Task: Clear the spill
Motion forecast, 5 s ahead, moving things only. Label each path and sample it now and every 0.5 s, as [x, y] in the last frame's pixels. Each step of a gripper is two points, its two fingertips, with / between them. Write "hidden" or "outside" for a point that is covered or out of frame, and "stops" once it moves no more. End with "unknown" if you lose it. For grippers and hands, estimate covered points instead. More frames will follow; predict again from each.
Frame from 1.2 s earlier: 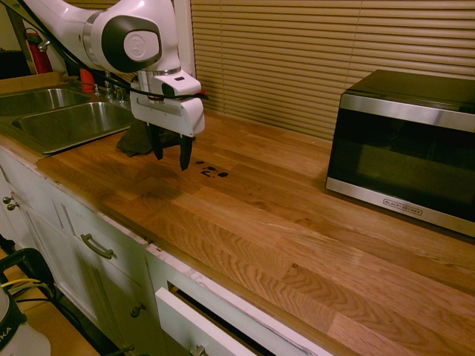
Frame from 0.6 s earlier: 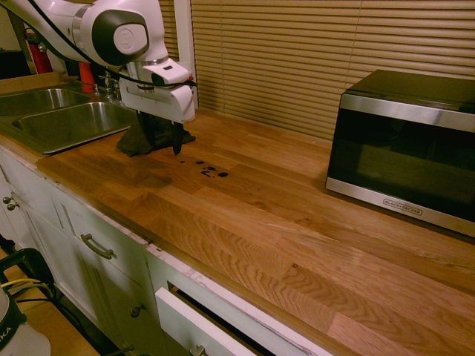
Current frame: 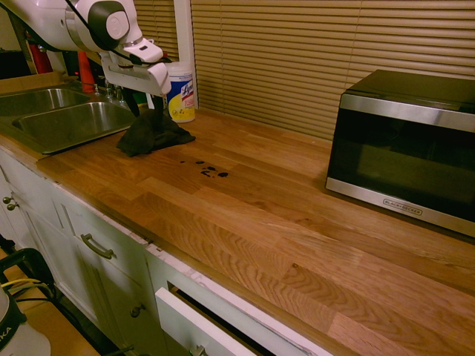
dark cloth: [153, 134] [153, 134] [153, 134] [153, 134] [153, 135] [155, 136] [159, 139] [173, 147] [196, 156] [215, 163] [223, 167]
robot gripper: [138, 118]/[160, 123] [136, 115]/[156, 120] [139, 122]/[160, 128] [143, 127]/[162, 132] [147, 128]/[159, 132] [154, 131]/[159, 133] [160, 133]/[165, 136] [178, 141]/[183, 143] [203, 151]/[208, 153] [224, 159]/[229, 161] [231, 162]/[236, 164]

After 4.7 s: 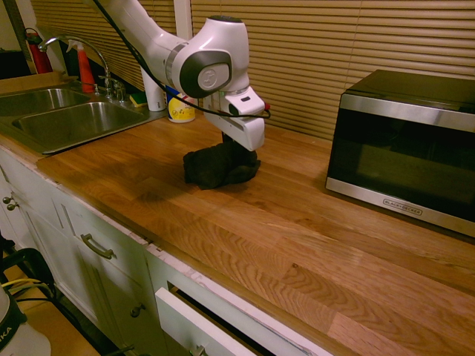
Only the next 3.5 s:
dark cloth: [220, 165] [224, 167] [215, 161] [192, 154] [175, 147] [167, 143] [159, 139] [154, 137]
robot gripper: [230, 162]/[235, 164] [230, 162]/[235, 164] [206, 151]/[212, 153] [181, 143]/[186, 145] [164, 137]/[169, 139] [157, 134]/[162, 136] [150, 131]/[155, 133] [146, 129]/[151, 131]

